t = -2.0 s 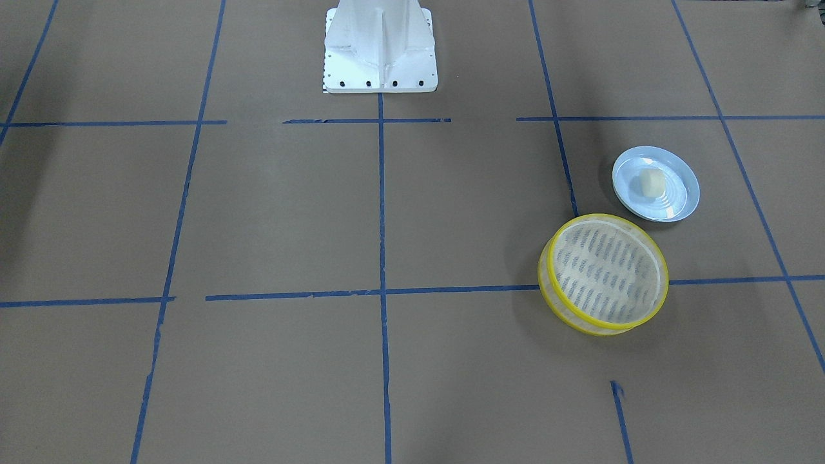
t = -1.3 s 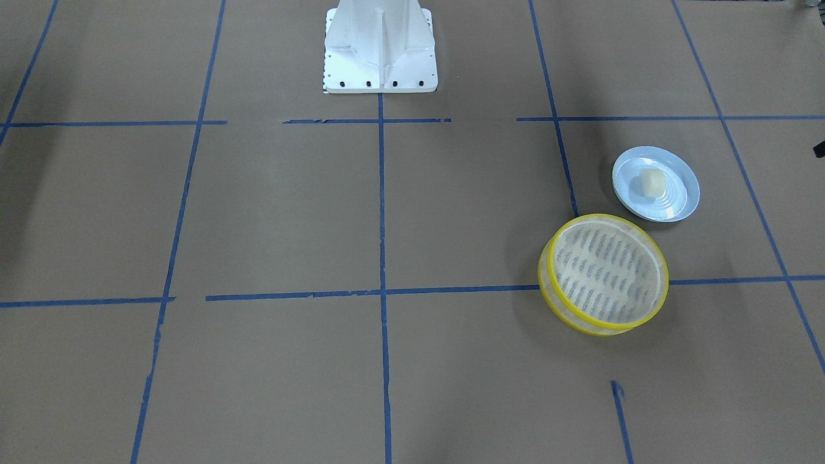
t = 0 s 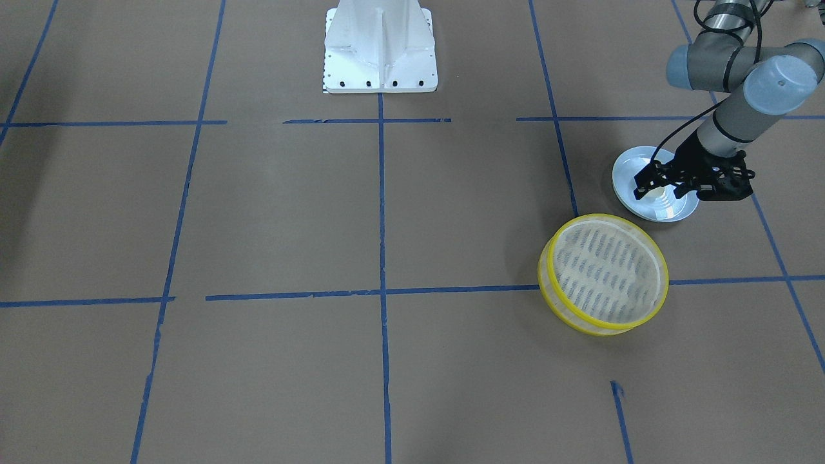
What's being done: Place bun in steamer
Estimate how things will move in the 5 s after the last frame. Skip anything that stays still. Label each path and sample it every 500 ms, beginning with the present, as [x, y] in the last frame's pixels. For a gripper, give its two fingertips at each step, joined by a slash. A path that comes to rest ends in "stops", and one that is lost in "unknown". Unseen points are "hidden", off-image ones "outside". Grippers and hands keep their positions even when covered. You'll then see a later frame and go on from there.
white bun: [652, 183] [652, 183] [652, 184] [652, 184] [652, 185] [652, 185] [635, 221] [611, 271] stops
robot's left gripper: [673, 196]/[636, 196] [666, 191]/[629, 191] [665, 186]/[631, 186] [662, 187]/[635, 187] [650, 188]/[641, 188] [646, 184]/[642, 184] [628, 225]/[624, 225] [607, 271]/[604, 271] [616, 280]/[612, 280] [615, 278]/[602, 278] [615, 276]/[596, 277]

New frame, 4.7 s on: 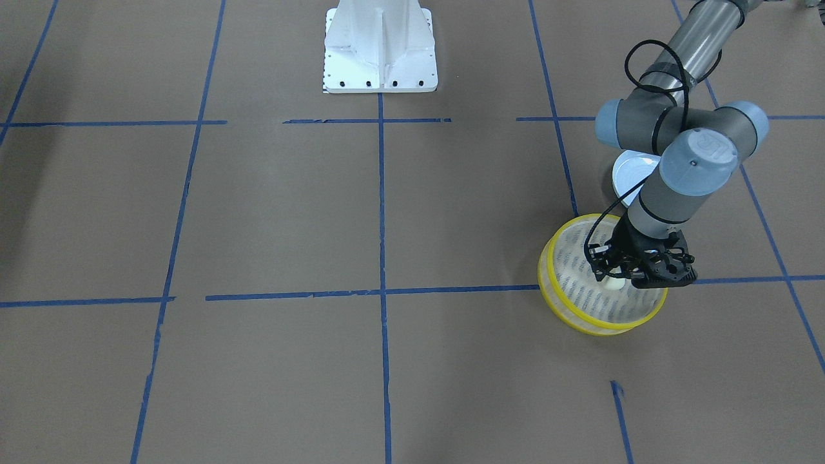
robot's left gripper: [615, 276]/[598, 277] [616, 275]/[594, 276] [618, 275]/[591, 276] [622, 272]/[586, 274] [658, 270]/[614, 271] [776, 252]/[724, 247] outside outside outside outside outside

